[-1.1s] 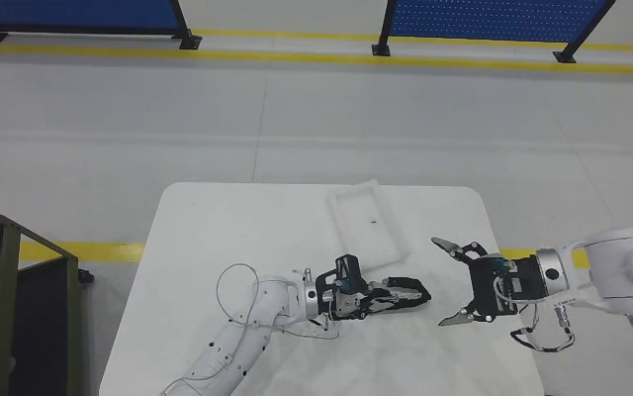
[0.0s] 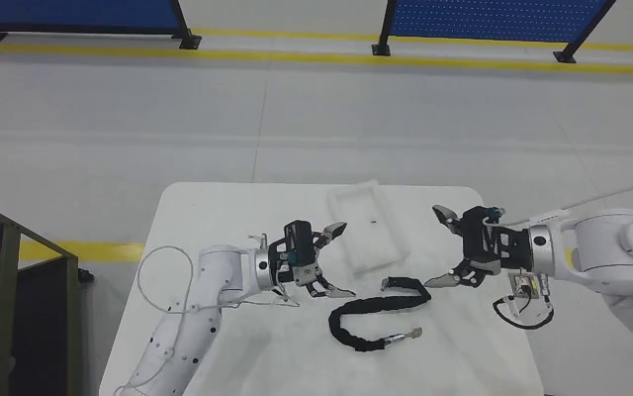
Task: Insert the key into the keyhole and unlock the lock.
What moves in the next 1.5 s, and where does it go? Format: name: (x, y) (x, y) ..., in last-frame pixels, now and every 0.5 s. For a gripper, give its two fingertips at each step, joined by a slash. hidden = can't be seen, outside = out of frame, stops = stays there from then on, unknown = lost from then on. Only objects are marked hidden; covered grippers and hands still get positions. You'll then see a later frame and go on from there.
left gripper: (347, 223)/(356, 295) (322, 180)/(330, 254) (301, 149)/(305, 224) (284, 137)/(286, 208)
right gripper: (432, 207)/(423, 284) (412, 172)/(404, 250) (391, 137)/(384, 213) (388, 120)/(384, 198)

